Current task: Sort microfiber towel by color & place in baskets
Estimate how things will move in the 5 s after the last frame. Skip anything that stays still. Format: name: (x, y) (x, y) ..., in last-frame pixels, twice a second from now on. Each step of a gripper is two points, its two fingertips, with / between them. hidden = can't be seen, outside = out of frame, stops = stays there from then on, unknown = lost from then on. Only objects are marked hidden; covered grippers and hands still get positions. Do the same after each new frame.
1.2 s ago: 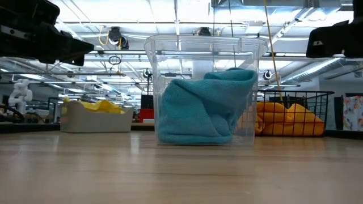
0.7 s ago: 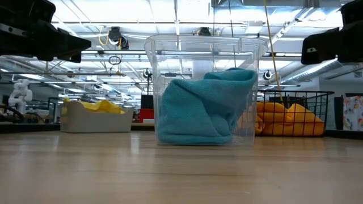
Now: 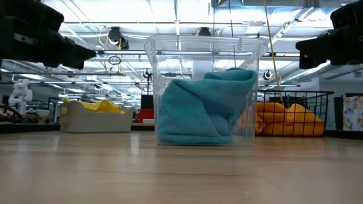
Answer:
robot's left gripper: (94, 55)/(93, 55) (91, 57)/(91, 57) (85, 48)/(85, 48) stops

